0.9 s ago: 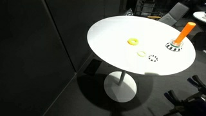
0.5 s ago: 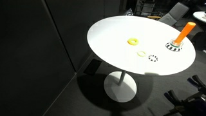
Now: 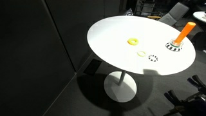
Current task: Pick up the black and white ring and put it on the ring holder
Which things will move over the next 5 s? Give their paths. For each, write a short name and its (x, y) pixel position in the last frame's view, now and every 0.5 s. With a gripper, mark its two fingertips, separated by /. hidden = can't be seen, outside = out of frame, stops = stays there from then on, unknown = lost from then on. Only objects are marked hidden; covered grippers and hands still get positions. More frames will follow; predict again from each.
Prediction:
gripper: outside (202, 19)/(190, 24) (178, 25)/(166, 30) (168, 27)/(157, 31) (168, 29)/(157, 34) (165, 38)/(154, 43) (159, 44)/(149, 49) (157, 50)/(148, 55) (158, 54)/(149, 58) (158, 55)/(150, 59) (156, 56)/(150, 60)

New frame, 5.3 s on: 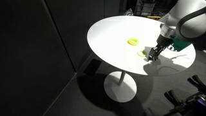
small black and white striped ring: (153, 58) (156, 51) (161, 42) (168, 34) (176, 25) (186, 20) (192, 19) (192, 22) (192, 25) (177, 42) (177, 42)
gripper: (156, 56)/(150, 59) (158, 49)/(152, 52) (164, 42)/(157, 44) (171, 34)/(163, 35) (181, 25)/(172, 26) (190, 20)/(181, 20) (197, 20)/(187, 20) (197, 23)/(188, 23) (196, 25)/(187, 25) (198, 23)/(185, 23) (196, 21)/(184, 21)

